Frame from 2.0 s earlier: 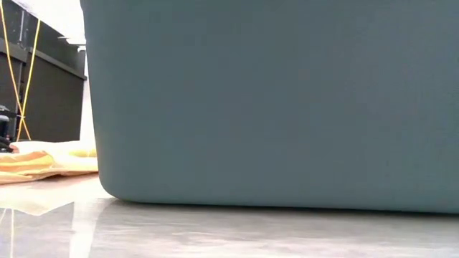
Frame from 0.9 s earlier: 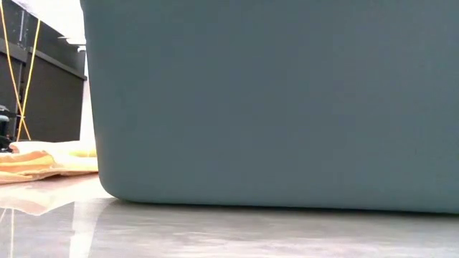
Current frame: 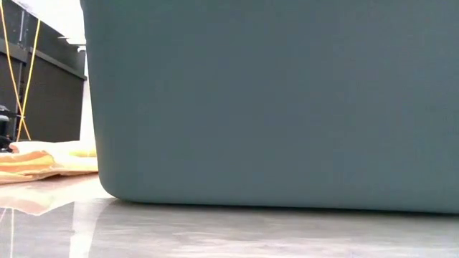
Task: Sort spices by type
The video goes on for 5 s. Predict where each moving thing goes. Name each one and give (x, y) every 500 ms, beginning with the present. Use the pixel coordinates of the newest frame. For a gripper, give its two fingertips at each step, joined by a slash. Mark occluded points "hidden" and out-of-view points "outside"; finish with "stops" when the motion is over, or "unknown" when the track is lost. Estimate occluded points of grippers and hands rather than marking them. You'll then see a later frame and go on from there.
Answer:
left gripper: outside outside outside outside outside outside outside (172, 47)/(215, 39) (174, 69)/(213, 62) (176, 83)/(210, 76) (176, 85)/(206, 78)

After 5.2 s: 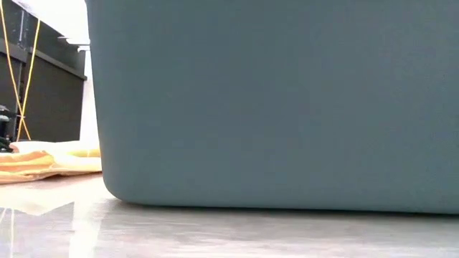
left gripper: (176, 86)/(204, 79) (173, 96)/(202, 88) (172, 105)/(197, 97) (172, 108)/(194, 100) (176, 88)/(198, 83) outside outside outside outside outside outside

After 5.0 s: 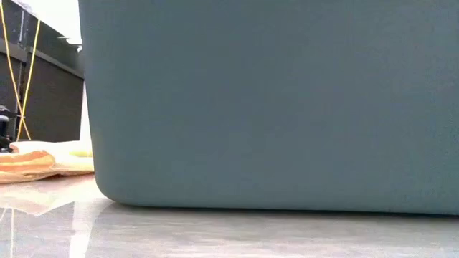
gray-blue plastic bin: (306, 86) (306, 86) (306, 86) (306, 86) (306, 86) (306, 86) (306, 86) (306, 86) (300, 86) (287, 76) (280, 62)
left gripper: outside outside outside outside outside outside outside outside (162, 89)/(195, 82) (165, 115)/(189, 108) (180, 134)/(198, 127)

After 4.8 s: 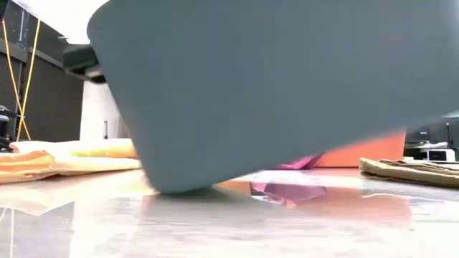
gray-blue plastic bin: (280, 61) (280, 63) (265, 64) (261, 78) (260, 94) (257, 101) (257, 101) (258, 101) (259, 101) (249, 100) (233, 99)
left gripper: (176, 133)/(194, 125) (186, 136)/(204, 129) (177, 133)/(195, 126) (177, 131)/(199, 125) (179, 130)/(205, 125) (187, 113)/(220, 110) (215, 108)/(251, 104) (224, 116)/(255, 113) (208, 111)/(237, 107) outside outside

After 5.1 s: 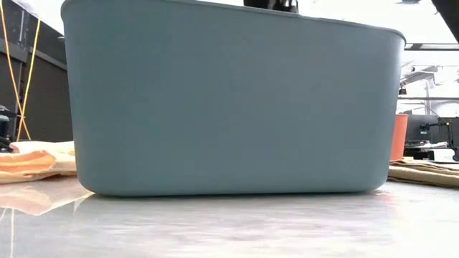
gray-blue plastic bin: (229, 99) (229, 99) (229, 99) (228, 87) (227, 69) (219, 75) (205, 92) (205, 92) (206, 92) stops
right gripper: (247, 68)/(280, 68) (216, 105)/(251, 105) (231, 111)/(262, 111) (224, 112)/(247, 112) (222, 95)/(240, 95) (221, 98)/(241, 98) (219, 104)/(245, 104) (219, 90)/(251, 90) (220, 92)/(251, 92) (224, 102)/(253, 102) (226, 103)/(255, 103)

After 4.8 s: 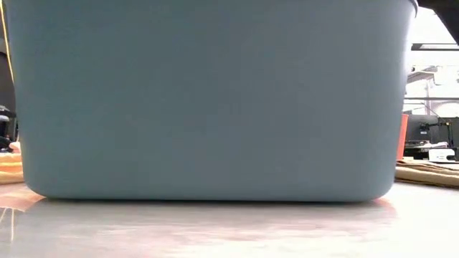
gray-blue plastic bin: (210, 90) (207, 91) (206, 91) (206, 91) (206, 91) (206, 91) (206, 91) (206, 91) (185, 82) (145, 79) (123, 86)
right gripper: (226, 108)/(255, 108) (226, 96)/(255, 96) (226, 80)/(255, 80) (226, 82)/(255, 82) (226, 94)/(255, 94) (226, 95)/(255, 95) (226, 98)/(254, 98) (226, 105)/(249, 105) (211, 90)/(230, 90) (186, 72)/(204, 72) outside

